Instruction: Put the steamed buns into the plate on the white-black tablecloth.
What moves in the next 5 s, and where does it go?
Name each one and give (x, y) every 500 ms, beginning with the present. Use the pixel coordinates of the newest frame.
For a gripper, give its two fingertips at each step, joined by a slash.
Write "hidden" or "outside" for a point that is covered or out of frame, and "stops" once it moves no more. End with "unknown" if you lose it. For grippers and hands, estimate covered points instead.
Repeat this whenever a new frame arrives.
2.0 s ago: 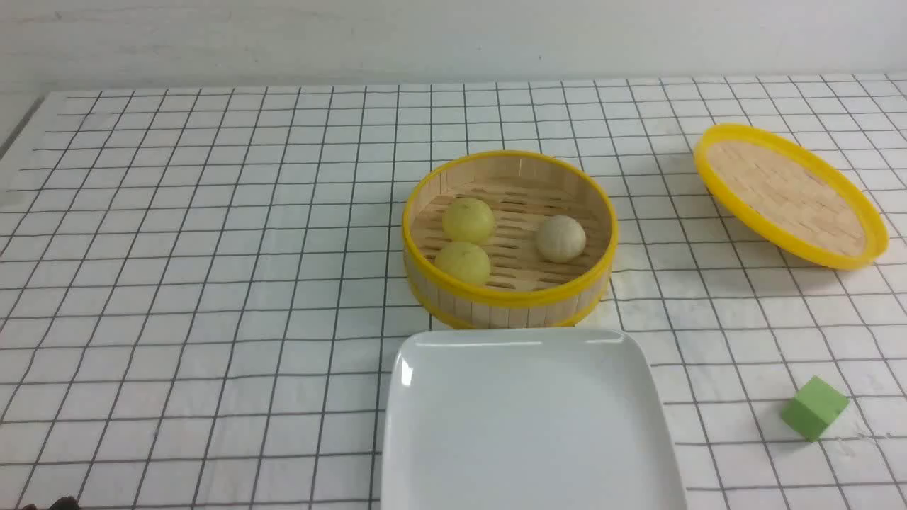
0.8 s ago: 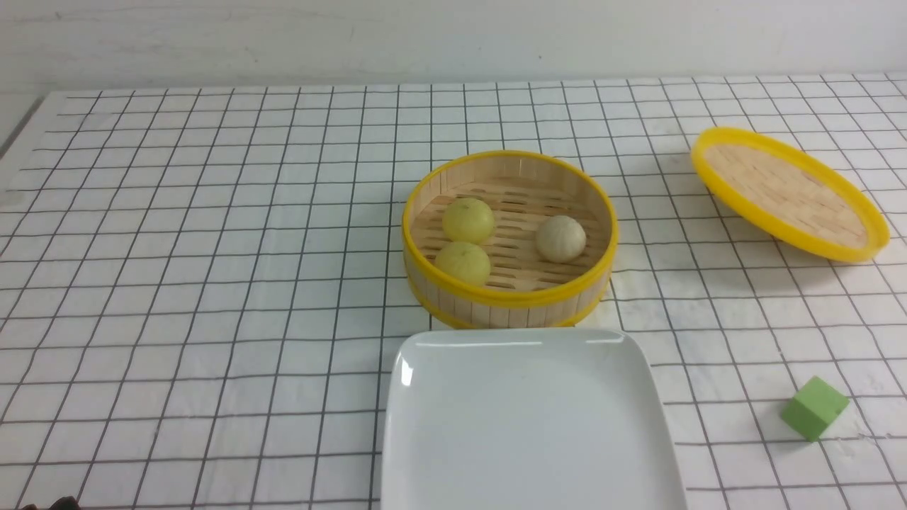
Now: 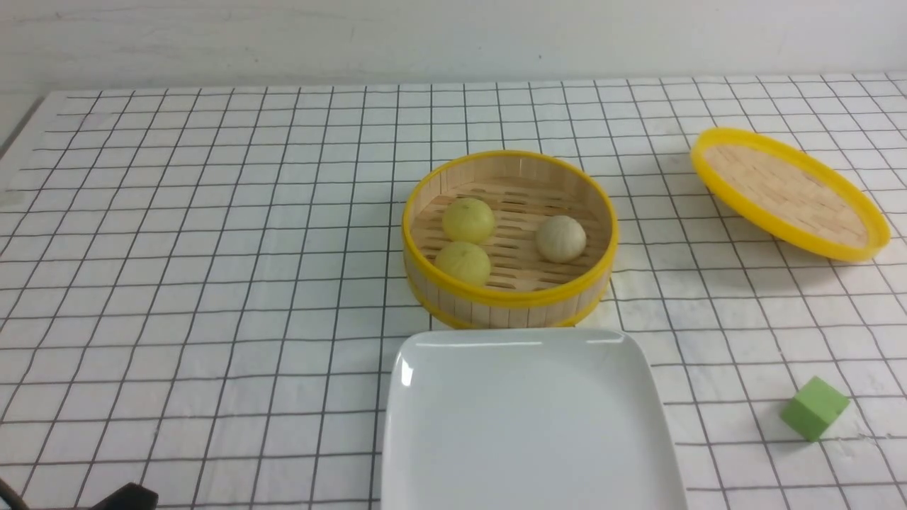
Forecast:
white steamed bun: (561, 238) (561, 238) (561, 238) (561, 239) (560, 239) (612, 178) (612, 371) (590, 414) stops
robot's left gripper: outside/(140, 503) (113, 490)/(114, 489) outside outside outside outside outside (144, 494)/(154, 492) (147, 433)/(157, 430) (328, 294)/(330, 293) (436, 217)/(479, 214)
robot's right gripper: outside outside (686, 408)/(688, 408) (565, 254)/(580, 246) (536, 233)/(562, 221) (597, 159)/(601, 158) (595, 346)/(604, 342) (561, 383)/(601, 366) (824, 386)/(825, 385) (894, 493)/(894, 492) (885, 481)/(887, 480)

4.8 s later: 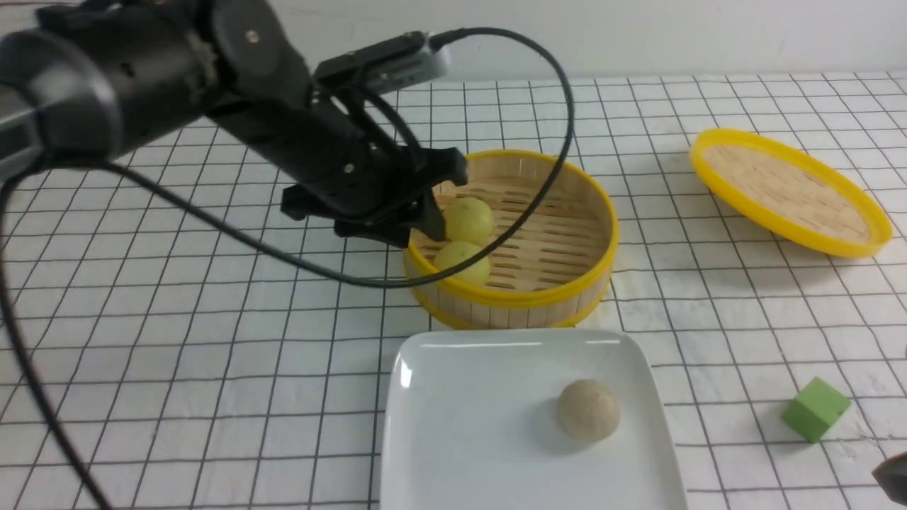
yellow steamed bun: (462, 266) (464, 265) (456, 213) (431, 298) (423, 380) (432, 387) (440, 393) stops
yellow steamed bun: (468, 221) hidden (468, 221) (468, 221) (468, 221) (469, 221) (470, 221) (468, 220) (465, 220) (434, 247) (493, 370)
robot's left gripper: (406, 239)/(436, 233) (438, 231)/(476, 233) (464, 232)/(466, 232) (416, 185)/(418, 185) (448, 365)/(463, 364) (439, 263)/(482, 263) (471, 193)/(472, 193) (455, 190)/(493, 190) (471, 196)/(473, 196) (433, 137)/(436, 137) (534, 388)/(539, 391)
robot's right gripper: (887, 482)/(888, 481) (885, 480)/(887, 479) (884, 480)/(887, 478) (884, 481)/(888, 477) (880, 478)/(885, 473) (878, 478)/(885, 473) (878, 477)/(885, 471) (874, 474)/(883, 467) (873, 476)/(883, 468) (874, 482)/(886, 472) outside

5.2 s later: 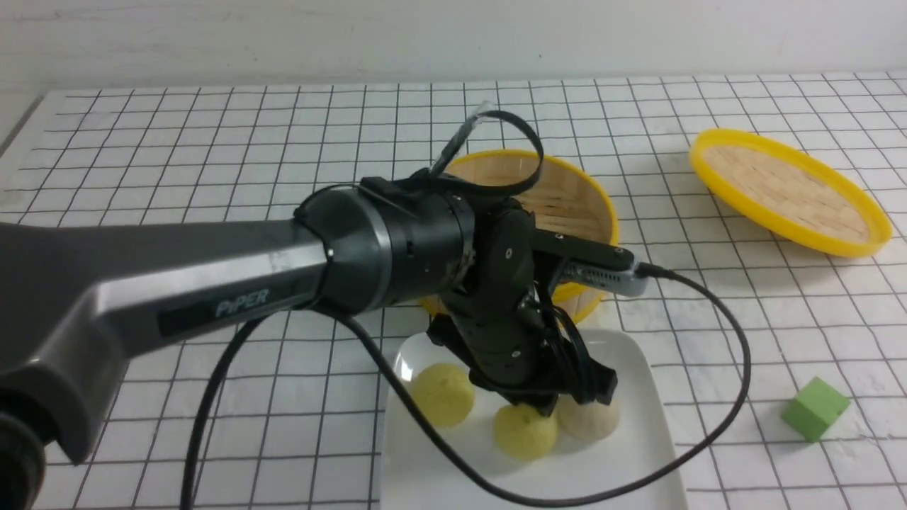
robot's left gripper: (528, 395)/(550, 403) (531, 302)/(564, 315) (515, 294)/(515, 294) (510, 296)/(510, 296) (506, 298)/(508, 299) (505, 298)/(509, 300) (496, 292)/(500, 293) (352, 187)/(357, 189) (139, 411)/(145, 413) outside (242, 401)/(245, 404)

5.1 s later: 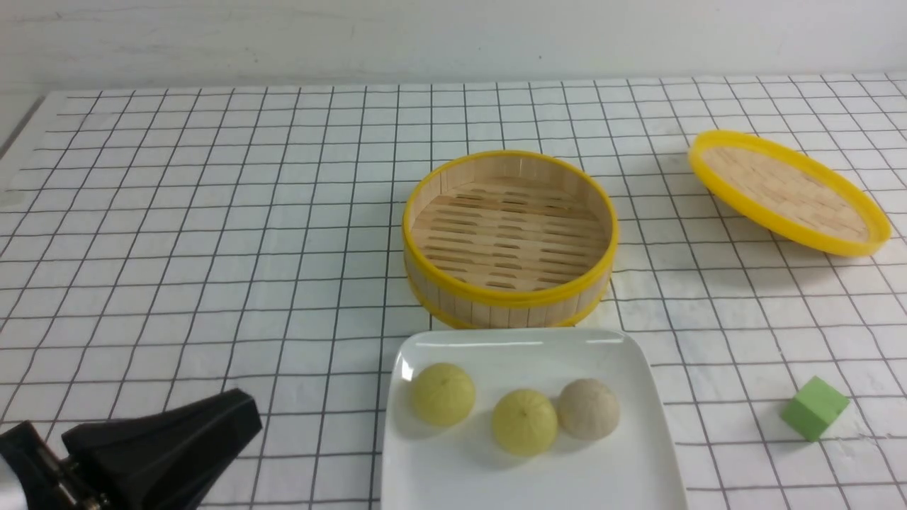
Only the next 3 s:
robot's left gripper: (246, 409)/(250, 412) (205, 418)/(212, 422) (42, 483)/(53, 482) outside outside stops

